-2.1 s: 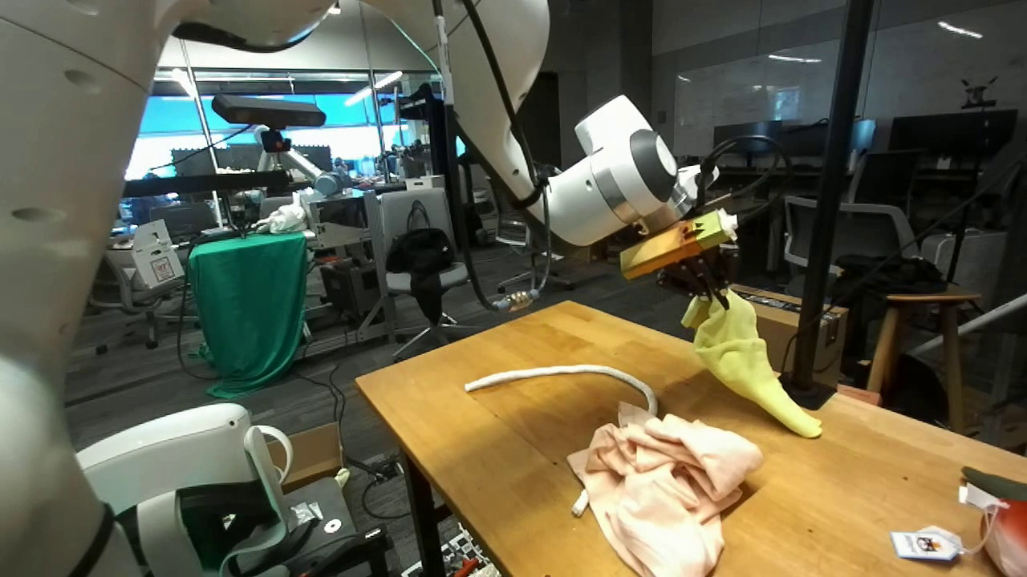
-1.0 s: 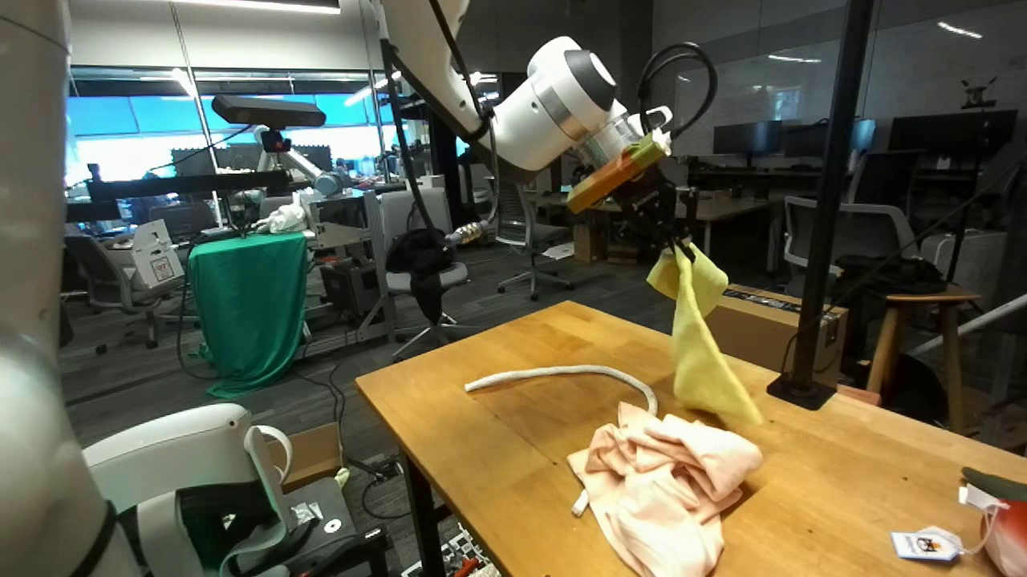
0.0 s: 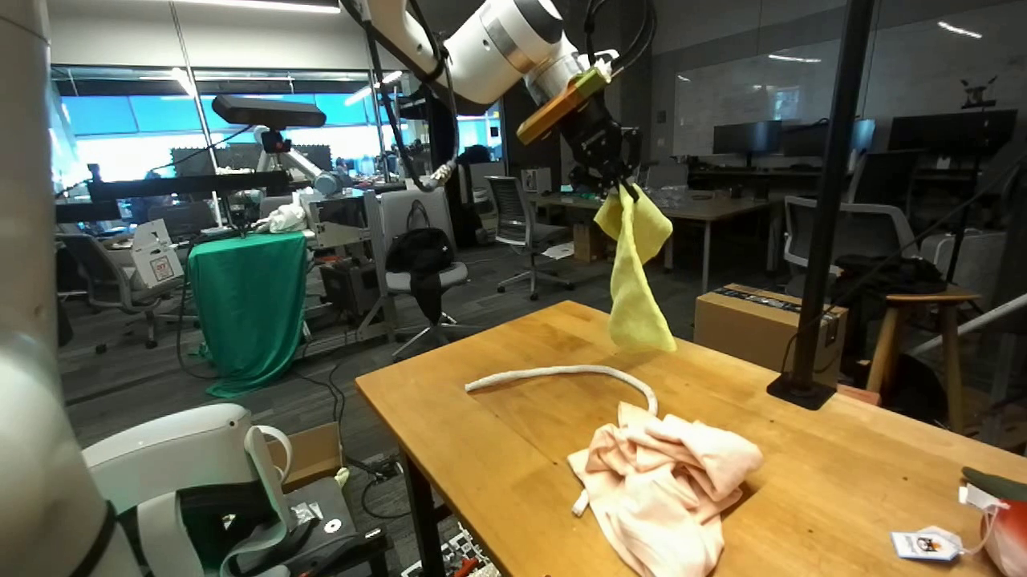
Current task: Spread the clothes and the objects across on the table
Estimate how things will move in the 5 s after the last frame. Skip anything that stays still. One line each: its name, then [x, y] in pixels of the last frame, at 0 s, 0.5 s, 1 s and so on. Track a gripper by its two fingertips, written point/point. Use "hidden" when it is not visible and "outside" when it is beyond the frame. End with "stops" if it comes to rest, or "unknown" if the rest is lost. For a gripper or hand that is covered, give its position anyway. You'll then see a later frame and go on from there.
yellow cloth: [636, 269] [605, 265] [605, 260] [604, 258] [607, 263] [602, 274] [589, 286] [579, 295] [569, 306] [562, 330] [562, 332]
gripper: [638, 199]/[636, 200] [606, 198]/[603, 199] [605, 202]/[603, 202] [604, 216]/[602, 217] [607, 228]/[605, 228] [597, 236]/[595, 236] [584, 248]/[582, 247] [569, 257]/[567, 256] [558, 265]/[557, 264] [555, 281]/[540, 271] [575, 299]/[541, 281]

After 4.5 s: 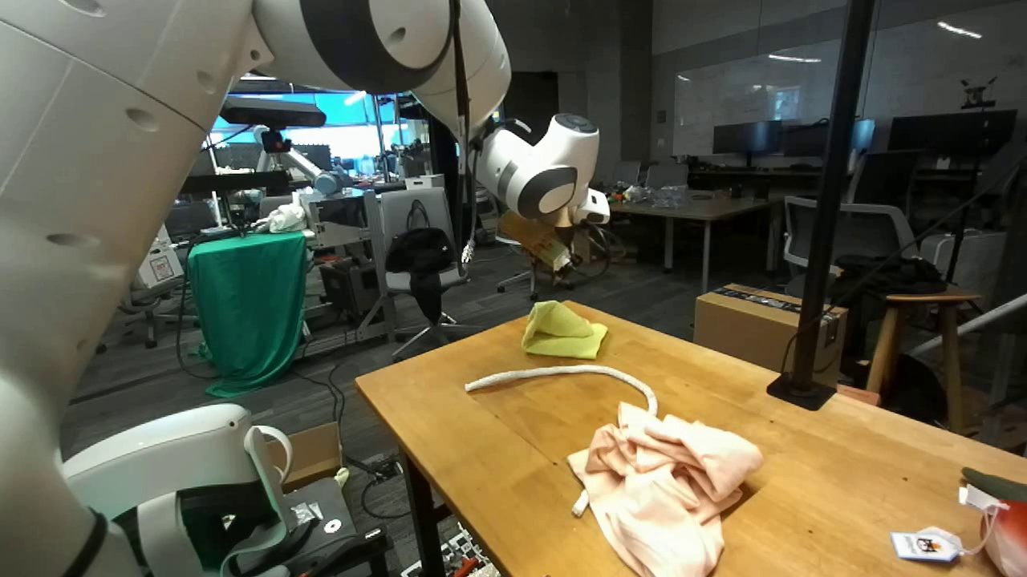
gripper: [555, 282]/[539, 270] [578, 301]/[543, 284] [622, 320]/[581, 314] [628, 339]/[584, 336] [629, 354]/[583, 351] [641, 368]/[590, 362] [644, 381]/[590, 373] [659, 404]/[603, 392] [691, 436]/[632, 421] [693, 460]/[634, 439] [690, 469]/[634, 443]

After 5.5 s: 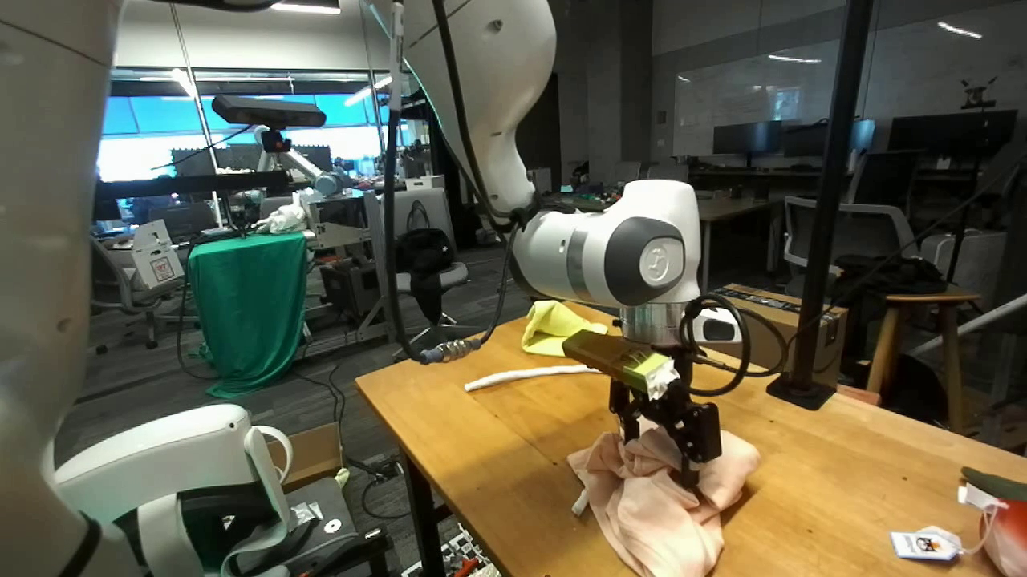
pink cloth: [663, 489] [662, 491] [660, 493] [662, 488] [665, 479] [673, 463] [707, 443] [739, 426] [743, 419] [743, 426] [749, 455]
gripper: [689, 482]/[634, 450] [674, 489]/[625, 448] [667, 490]/[635, 462] [655, 473]/[647, 465] [661, 453]/[653, 447] [674, 424]/[665, 419] [710, 390]/[700, 386] [745, 375]/[734, 372] [742, 368]/[732, 366] [742, 368]/[732, 366] [762, 379]/[728, 370]

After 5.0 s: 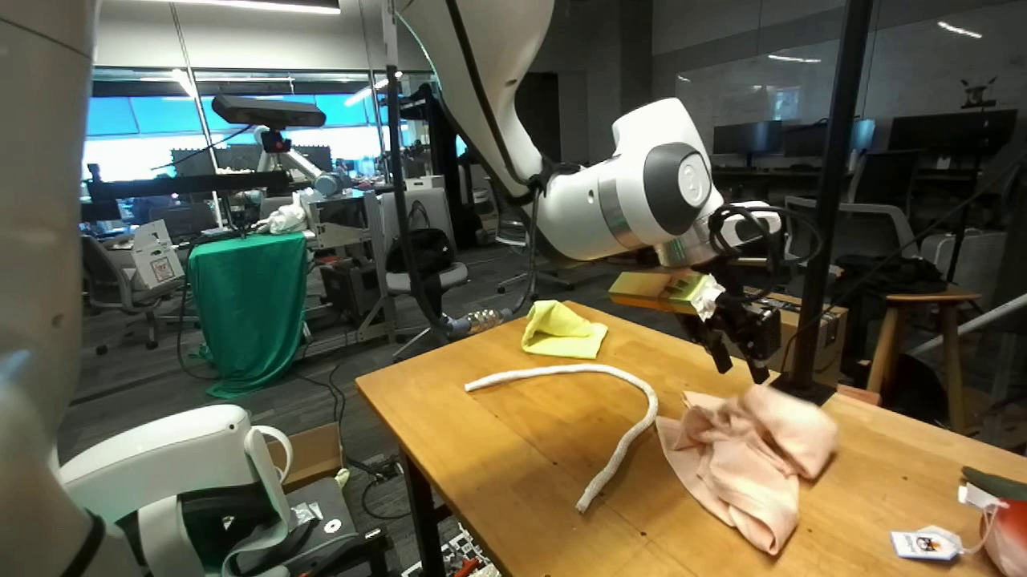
gripper: [762, 379]/[728, 370] [778, 382]/[717, 367] [707, 408]/[654, 387] [666, 416]/[612, 395] [656, 413]/[596, 398] [654, 400]/[595, 390] [652, 399]/[596, 393] [654, 407]/[599, 403] [661, 403]/[607, 400] [668, 407]/[614, 404] [674, 412]/[620, 408]

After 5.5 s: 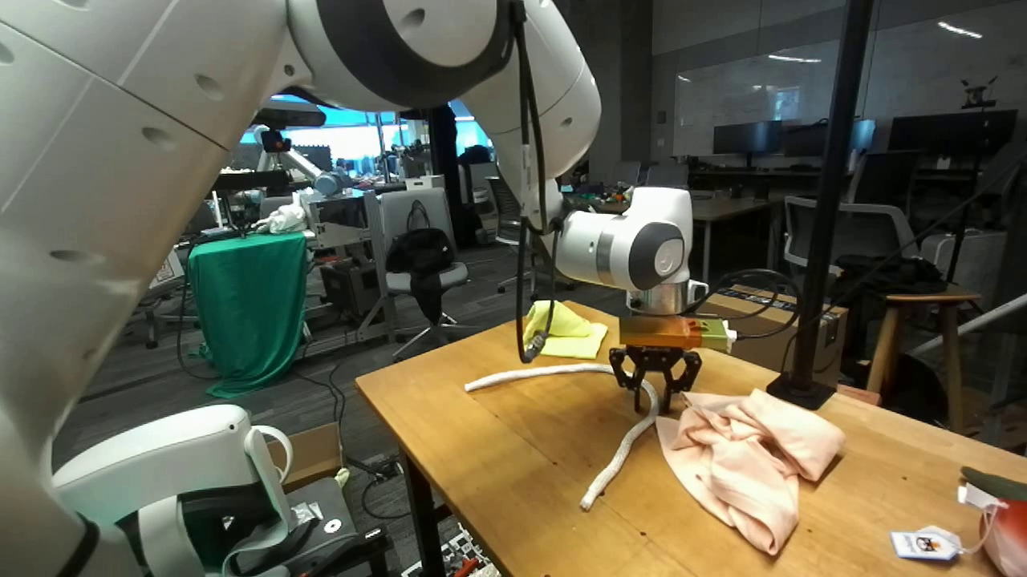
white rope: [627, 380] [627, 378] [619, 376] [597, 376] [576, 375] [560, 372] [547, 369] stops
gripper: [666, 410]/[638, 408] [658, 409]/[651, 409] [651, 408]/[645, 408] [627, 410]/[621, 410] [601, 410]/[595, 410] [583, 408]/[577, 408] [569, 406]/[564, 406] [562, 405]/[546, 405] [580, 403]/[535, 404] [614, 366]/[561, 372] [614, 325]/[554, 328]

